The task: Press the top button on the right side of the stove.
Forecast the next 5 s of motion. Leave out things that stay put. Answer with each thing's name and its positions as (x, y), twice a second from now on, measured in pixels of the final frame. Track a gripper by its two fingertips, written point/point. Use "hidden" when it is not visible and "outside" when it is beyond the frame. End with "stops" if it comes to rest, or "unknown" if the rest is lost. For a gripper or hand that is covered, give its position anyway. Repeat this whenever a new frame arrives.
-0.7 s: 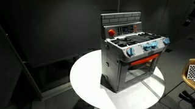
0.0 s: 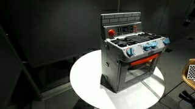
black robot gripper: (185, 25)/(193, 23) (174, 24)/(181, 22) (162, 23)/(168, 22) (152, 25)/(159, 23) (146, 25)/(154, 23) (142, 26)/(151, 24) (139, 27)/(149, 24) (137, 27)/(147, 25) (136, 27)/(146, 25) (136, 27)/(146, 25) (142, 26)/(152, 24)

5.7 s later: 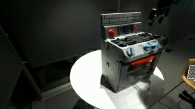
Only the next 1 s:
black robot gripper: (150, 25)/(160, 23) (165, 18)/(175, 16) (174, 14)/(184, 12)

